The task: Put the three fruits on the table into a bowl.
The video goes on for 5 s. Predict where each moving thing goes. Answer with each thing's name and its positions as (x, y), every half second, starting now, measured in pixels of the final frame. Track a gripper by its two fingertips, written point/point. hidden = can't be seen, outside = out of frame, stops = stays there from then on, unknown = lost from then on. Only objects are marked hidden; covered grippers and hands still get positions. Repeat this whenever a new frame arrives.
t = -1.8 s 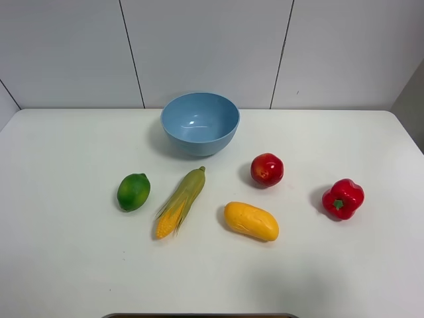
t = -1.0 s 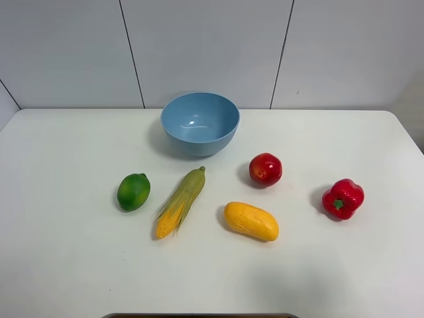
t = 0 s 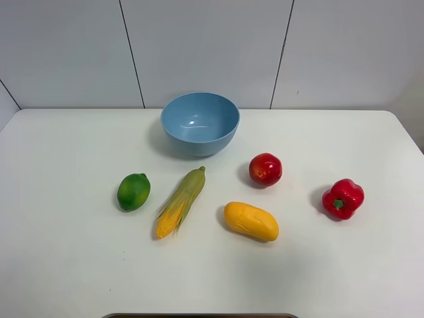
black robot gripper: outside outside outside (270, 151)/(288, 99) (253, 191)/(268, 137) (263, 230)/(272, 177) (264, 244)/(273, 193) (262, 244)/(271, 196) (261, 246)/(270, 199) (260, 250)/(269, 204) (259, 254)/(268, 209)

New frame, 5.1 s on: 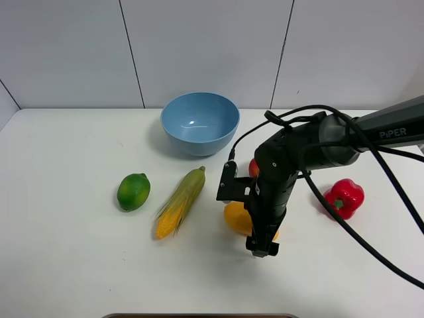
yellow mango: (251, 221) (251, 221) (250, 222) (250, 224) (249, 225) (249, 222) (248, 213) (244, 181) (238, 128) (249, 74) (228, 51)
black robot gripper: (259, 255)/(268, 209) (259, 255)/(268, 209) (258, 251)/(267, 211) (258, 248)/(267, 213) (257, 244)/(266, 215) (257, 243)/(265, 213) (255, 235)/(265, 205) (251, 206)/(264, 178) (235, 155)/(260, 135) (238, 101)/(269, 86) (218, 71)/(242, 61)

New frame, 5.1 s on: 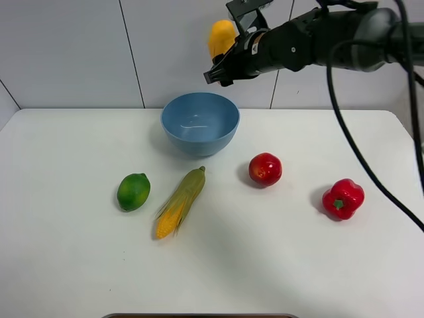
yellow mango: (223, 49) (203, 83) (198, 100) (198, 113) (200, 127) (201, 133) stops
black robot gripper: (213, 68)/(236, 58) (193, 100)/(215, 90) (188, 116)/(210, 105) (186, 125)/(210, 112) (183, 129)/(213, 111) (182, 127)/(216, 107) (190, 105)/(228, 85) (227, 79)/(274, 57) (264, 91)/(318, 71) (266, 126)/(312, 105) (262, 145)/(304, 123)

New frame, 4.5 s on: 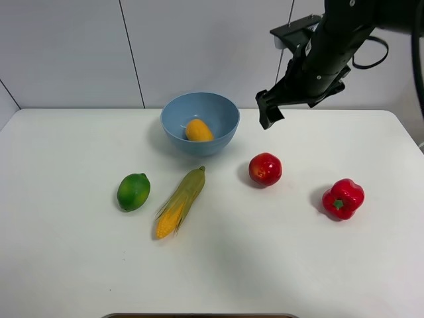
red apple: (266, 170) (266, 170) (266, 170) (266, 170) (266, 170) (266, 170) (267, 168) (267, 168) (268, 166) (274, 148) (284, 115)
black robot gripper: (266, 128)/(311, 107) (262, 146)/(304, 124) (259, 164)/(296, 141) (256, 181)/(289, 156) (254, 190)/(285, 163) (255, 193)/(282, 166) (257, 185)/(278, 166) (257, 185)/(278, 166) (258, 183)/(279, 163) (262, 164)/(287, 144) (268, 131)/(299, 110)

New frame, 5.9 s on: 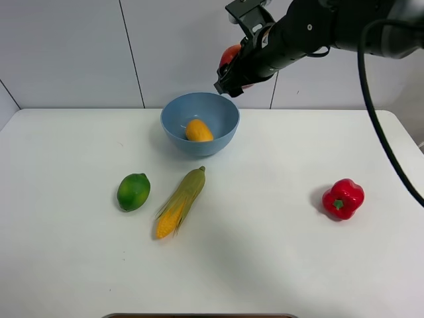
yellow mango: (200, 133) (200, 133) (200, 133) (200, 133) (200, 133) (200, 133) (206, 133) stops
red apple: (240, 66) (215, 76) (200, 95) (195, 107) (190, 109) (185, 111) (187, 120) (189, 124) stops
black robot gripper: (224, 82)/(255, 62) (200, 92)/(228, 73) (187, 111)/(212, 92) (184, 123)/(210, 103) (182, 125)/(210, 104) (179, 128)/(210, 104) (178, 115)/(211, 90) outside outside outside outside

